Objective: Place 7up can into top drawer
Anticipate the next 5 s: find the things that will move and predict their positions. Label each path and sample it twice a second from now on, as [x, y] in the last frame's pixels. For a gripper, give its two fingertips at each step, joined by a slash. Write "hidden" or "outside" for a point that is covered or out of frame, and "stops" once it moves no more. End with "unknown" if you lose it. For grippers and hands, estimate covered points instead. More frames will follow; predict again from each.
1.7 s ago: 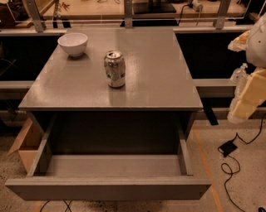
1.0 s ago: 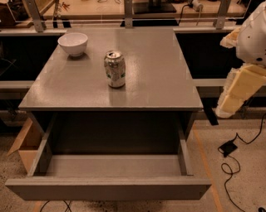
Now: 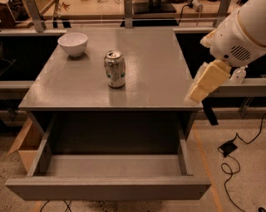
silver 7up can: [115, 69] [115, 69] [115, 69] [115, 69] [115, 69] [115, 69] [115, 69] [115, 69] [112, 70] [110, 73] [113, 79]
robot gripper: [190, 101]/[202, 42] [160, 92]/[178, 39] [133, 88]/[154, 41] [114, 85]/[135, 44] [104, 79]/[127, 43] [101, 75]/[123, 41] [99, 72]/[120, 41] [100, 69]/[116, 46] [100, 67]/[111, 51] [98, 69]/[109, 54] [99, 76]/[111, 59]

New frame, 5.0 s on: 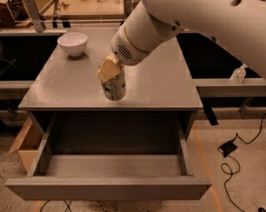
silver 7up can: [113, 79] [118, 92] [123, 104] [129, 115] [136, 123] [141, 130] [145, 136] [146, 139] [145, 141] [144, 144] [143, 145]
robot gripper: [99, 76]/[111, 59] [104, 89]/[116, 71] [109, 101]/[121, 83] [115, 113]/[127, 95] [122, 122]/[134, 105] [128, 129]/[139, 113] [132, 134]/[143, 120] [134, 138]/[144, 124] [133, 140]/[142, 126] [133, 142]/[142, 129] [133, 144]/[142, 131]

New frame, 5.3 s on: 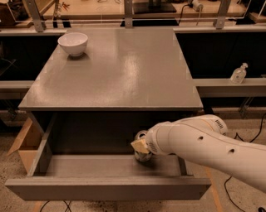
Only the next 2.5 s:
robot gripper: [133, 144]/[142, 132] [133, 145]/[142, 134] [133, 145]/[142, 133] [130, 148]/[142, 132] [123, 156]/[144, 129] [133, 151]/[158, 125]

